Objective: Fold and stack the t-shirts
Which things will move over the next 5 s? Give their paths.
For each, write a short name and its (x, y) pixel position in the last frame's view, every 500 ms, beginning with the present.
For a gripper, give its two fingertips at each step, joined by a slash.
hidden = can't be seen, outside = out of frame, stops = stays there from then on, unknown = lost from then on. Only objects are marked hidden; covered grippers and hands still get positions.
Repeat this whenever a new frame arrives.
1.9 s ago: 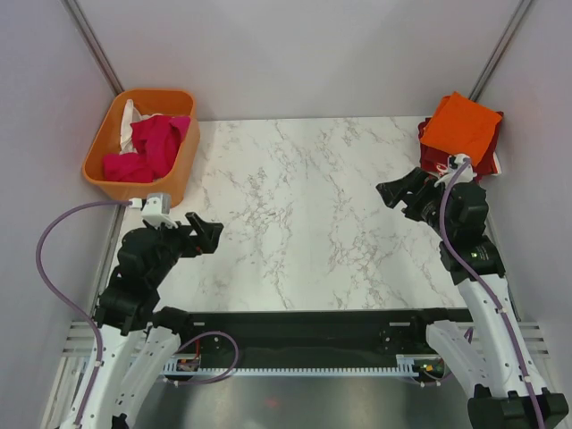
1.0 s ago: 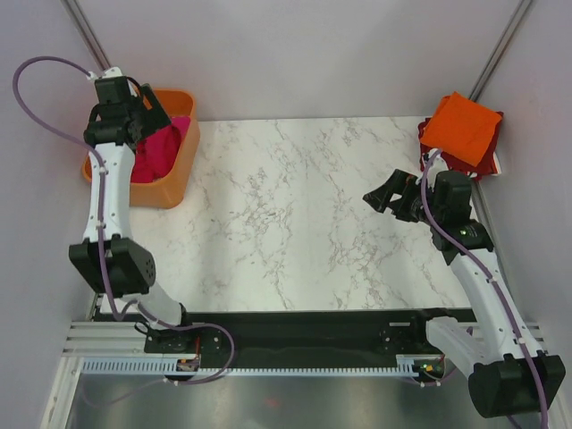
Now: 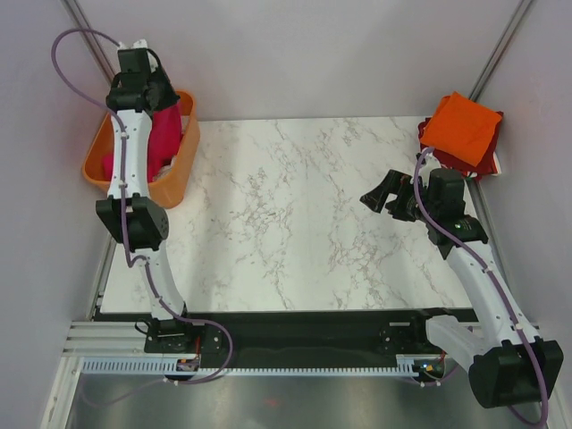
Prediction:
magenta t-shirt: (152, 145) (238, 127) (299, 224) (299, 225) (299, 225) (299, 225) (299, 225) (299, 225) (299, 221) (297, 202) (293, 203)
robot's left gripper: (179, 97)/(179, 97) (206, 35)/(220, 37) (227, 187)/(252, 181) (210, 230)/(236, 220) (212, 236)/(229, 226) (217, 227)/(230, 219) (226, 220)/(226, 220) (222, 207)/(222, 207) (222, 212)/(222, 212) (210, 188)/(210, 188) (149, 144)/(149, 144)
robot's right gripper: (362, 198)/(385, 204) (372, 192)/(396, 197) (373, 196)/(398, 203) (361, 218)/(386, 225) (362, 219)/(387, 225) (362, 222)/(388, 227) (362, 225)/(388, 231) (366, 235)/(387, 244) (376, 230)/(377, 231) (380, 190)/(380, 190) (474, 111)/(474, 111)

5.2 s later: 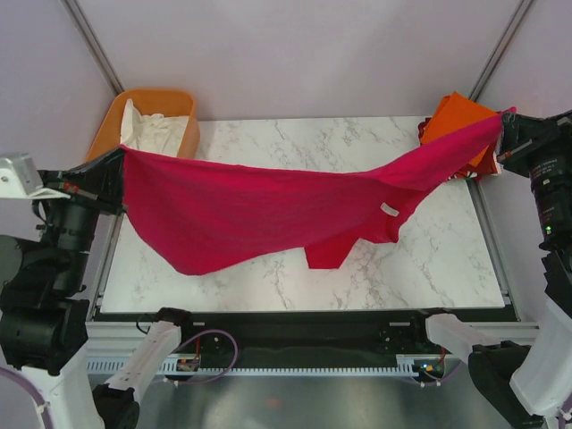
magenta t-shirt: (290, 207) (317, 241) (335, 232) (315, 227) (303, 224) stops
robot's left gripper: (120, 144)/(120, 144) (99, 166)/(99, 166) (184, 113)/(184, 113) (198, 155)/(223, 146) (208, 184)/(234, 178) (202, 228)/(227, 225) (182, 230)/(210, 225) (179, 230)/(207, 224) stops
robot's right gripper: (510, 111)/(510, 111) outside (430, 49)/(430, 49) (364, 139)/(390, 144) (358, 102)/(370, 106) (335, 142)/(345, 147) (337, 150)/(348, 155) (336, 154)/(346, 158) (338, 156)/(339, 157) (302, 122)/(316, 129) (326, 146)/(343, 155)

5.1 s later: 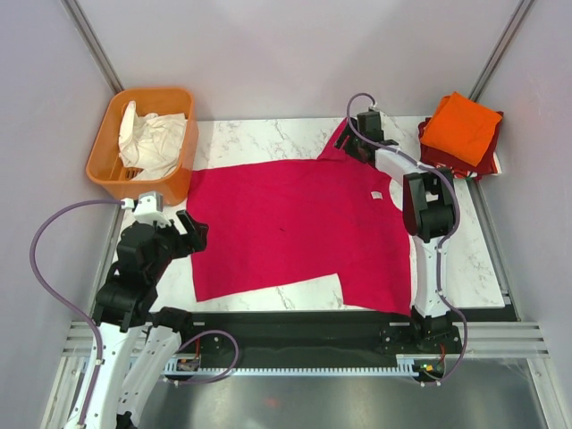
robot's left gripper: (178, 230)/(205, 224) (178, 230)/(205, 224) (178, 230)/(204, 224) (178, 230)/(204, 224) (177, 230)/(204, 224) (178, 230)/(204, 224) (203, 234)/(225, 226) (217, 288)/(245, 275) (203, 302)/(223, 281) (200, 297)/(214, 279) (208, 292)/(210, 289)
robot's right gripper: (336, 145)/(352, 154) (338, 154)/(351, 161) (339, 158)/(343, 160) (339, 149)/(339, 149) (308, 135)/(310, 135) (291, 121)/(310, 125) (356, 138)/(383, 147) (364, 192)/(388, 204) (352, 202)/(375, 210) (350, 205)/(373, 213) (349, 207)/(372, 215)

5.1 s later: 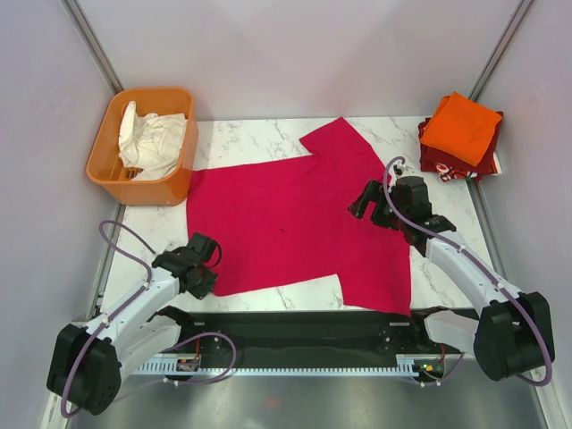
magenta t-shirt: (304, 221) (304, 221) (304, 221) (304, 221) (305, 222) (305, 221) (301, 214) (298, 207) (298, 202) stops
robot's left gripper: (210, 289)/(210, 289) (214, 275)/(214, 275) (225, 268)/(225, 268) (226, 268)/(226, 268) (230, 272)/(230, 272) (230, 273)/(230, 273) (234, 271)/(234, 271) (220, 267)/(220, 267) (202, 247)/(202, 247) (203, 233)/(203, 233) (191, 233)/(211, 216)
robot's right gripper: (350, 208)/(373, 216) (404, 222)/(427, 241) (384, 275)/(409, 295) (375, 287)/(396, 299) (373, 299)/(388, 312) (384, 295)/(384, 295) (390, 263)/(390, 263) (379, 222)/(379, 222) (365, 190)/(365, 190) (362, 181)/(362, 181) (347, 158)/(371, 167)

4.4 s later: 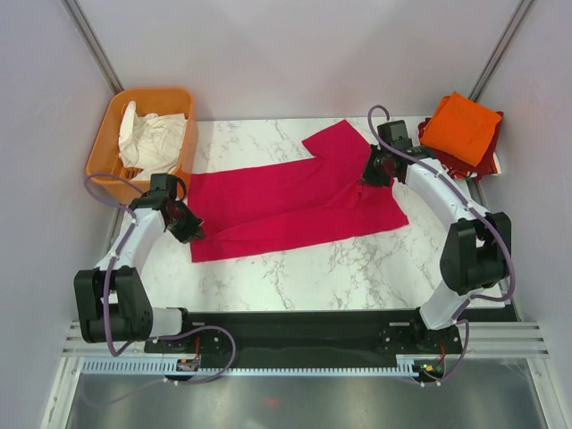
robot's left gripper: (203, 236)/(203, 236) (193, 234)/(212, 218) (182, 221)/(201, 206) (202, 238)/(219, 229) (203, 239)/(221, 230) (203, 238)/(221, 230) (204, 240)/(222, 231) (202, 239)/(220, 231) stops
robot's right gripper: (362, 182)/(362, 182) (348, 164)/(370, 172) (362, 151)/(388, 159) (354, 198)/(363, 201) (342, 206)/(348, 207) (334, 184)/(336, 185) (327, 171)/(342, 175) (341, 187)/(355, 191) (345, 193)/(357, 196) (350, 198)/(356, 199) (357, 194)/(357, 194)

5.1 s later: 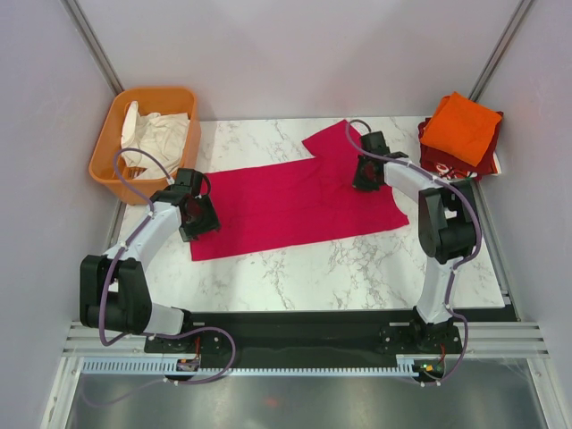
magenta t-shirt: (299, 201) (299, 201) (299, 201) (298, 200) (296, 198) (296, 198) (297, 199) (310, 202) (317, 206) stops
orange plastic basket: (147, 144) (147, 144) (147, 144) (146, 142) (145, 139) (148, 141) (148, 142) (156, 142) (161, 142) (159, 141) (147, 141)
cream white t-shirt: (154, 142) (154, 142) (154, 142) (153, 140) (151, 137) (154, 139) (156, 139) (163, 141) (167, 141) (166, 140) (155, 138)
robot's left gripper: (198, 238)/(217, 230) (196, 238)/(214, 230) (202, 233)/(212, 229) (204, 235)/(212, 233) (192, 229)/(209, 221) (197, 226)/(216, 216) (195, 239)/(215, 231) (198, 238)/(218, 231) (202, 245)/(223, 237) (217, 207)/(236, 198) (203, 194)/(221, 185)
robot's right gripper: (358, 189)/(358, 189) (356, 155)/(375, 162) (371, 169)/(393, 176) (367, 186)/(387, 192) (369, 189)/(390, 196) (387, 222)/(408, 231) (397, 229)/(398, 230) (421, 229)/(421, 229) (413, 229)/(436, 251) (365, 209)/(389, 221) (363, 208)/(389, 218)

